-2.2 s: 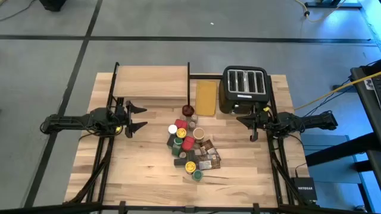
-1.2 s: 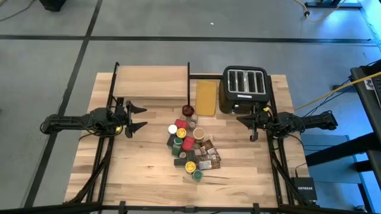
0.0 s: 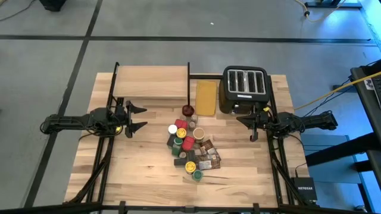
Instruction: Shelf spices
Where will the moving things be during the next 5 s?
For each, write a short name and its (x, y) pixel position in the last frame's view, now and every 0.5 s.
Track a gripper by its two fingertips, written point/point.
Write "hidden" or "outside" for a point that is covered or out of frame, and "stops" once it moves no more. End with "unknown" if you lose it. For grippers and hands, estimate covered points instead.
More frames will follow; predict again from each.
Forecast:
robot's left gripper: (148, 111)/(148, 123) (148, 111)/(148, 123) (148, 111)/(148, 123) (148, 111)/(148, 123) (148, 111)/(148, 123) (148, 111)/(148, 123) (147, 110)/(147, 122) (157, 110)/(157, 123) (170, 118)/(170, 132) (173, 122)/(174, 135) (175, 125)/(175, 137)

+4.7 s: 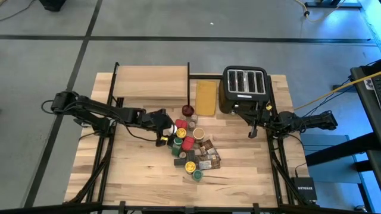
white-capped spice bottle: (173, 131) (173, 131) (173, 129) (174, 113) (170, 93) (165, 80) (163, 79) (163, 79) (163, 78) (161, 76) (160, 75)
robot's left gripper: (174, 125)/(175, 137) (175, 126)/(175, 135) (175, 123)/(175, 131) (175, 108)/(176, 116) (170, 83)/(174, 91) (162, 73)/(168, 79) (162, 73)/(168, 80) (159, 68)/(165, 76) stops

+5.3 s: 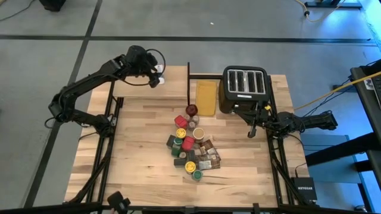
white-capped spice bottle: (160, 74) (160, 75) (163, 78) (167, 82) (168, 83) (167, 85) (172, 98) (178, 112) (179, 113) (181, 113) (184, 113)
robot's left gripper: (156, 65)/(161, 73) (156, 69)/(162, 76) (159, 76)/(164, 83) (160, 82)/(165, 90) (160, 85)/(163, 92) (159, 83)/(162, 89) (165, 100)/(166, 107) (172, 109)/(171, 117) stops
robot's right gripper: (237, 114)/(237, 114) (237, 114)/(237, 114) (237, 114)/(237, 114) (237, 114)/(237, 114) (237, 114)/(237, 114) (239, 115)/(239, 115) (228, 117)/(228, 112) (191, 114)/(192, 104) (180, 117)/(179, 105) (180, 122)/(179, 112) (185, 118)/(184, 109)

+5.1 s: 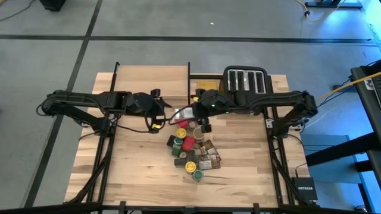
white-capped spice bottle: (185, 114) (187, 116) (190, 119) (190, 121) (190, 122) (183, 105) (176, 87) hidden hidden (133, 64) (134, 66)
robot's left gripper: (172, 107)/(172, 118) (181, 117)/(178, 128) (185, 112)/(184, 123) (189, 116)/(186, 126) (189, 119)/(187, 127) (183, 107)/(183, 115) (154, 67)/(159, 74) (131, 69)/(137, 73) (124, 66)/(131, 68) (127, 67)/(134, 68) (127, 67)/(135, 69)
robot's right gripper: (189, 119)/(188, 110) (195, 125)/(193, 117) (194, 127)/(191, 119) (193, 128)/(189, 121) (193, 129)/(189, 122) (204, 115)/(199, 99) (213, 102)/(213, 84) (212, 99)/(213, 81) (211, 101)/(212, 83) stops

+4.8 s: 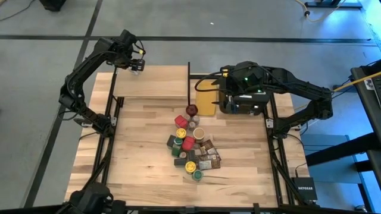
white-capped spice bottle: (134, 66) (135, 65) (135, 64) (136, 63) (135, 64) (135, 64) (133, 64) (131, 63) (128, 63) (125, 63) (124, 64)
robot's left gripper: (127, 67)/(135, 69) (127, 66)/(136, 68) (126, 58)/(135, 61) (148, 56)/(155, 62) (146, 60)/(152, 66) (140, 61)/(147, 67) (137, 61)/(144, 67) (138, 60)/(145, 65) (134, 56)/(141, 62) (135, 54)/(142, 59) (129, 51)/(137, 57)

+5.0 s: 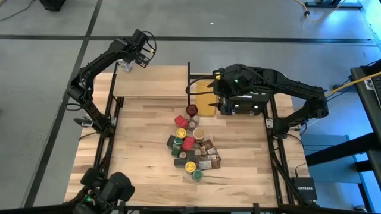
robot's left gripper: (129, 51)/(137, 57) (128, 55)/(136, 60) (137, 60)/(143, 67) (130, 67)/(136, 73) (126, 65)/(133, 71) (126, 64)/(134, 69) (125, 62)/(133, 67) (133, 57)/(140, 63) (158, 66)/(164, 74) (166, 85)/(169, 94) (170, 98)/(171, 108)
robot's right gripper: (208, 104)/(208, 87) (208, 104)/(208, 87) (208, 104)/(208, 87) (208, 104)/(208, 87) (208, 104)/(208, 87) (208, 104)/(208, 87) (208, 104)/(208, 87) (208, 104)/(208, 87) (210, 107)/(209, 91) (200, 119)/(199, 103) (203, 148)/(198, 132)

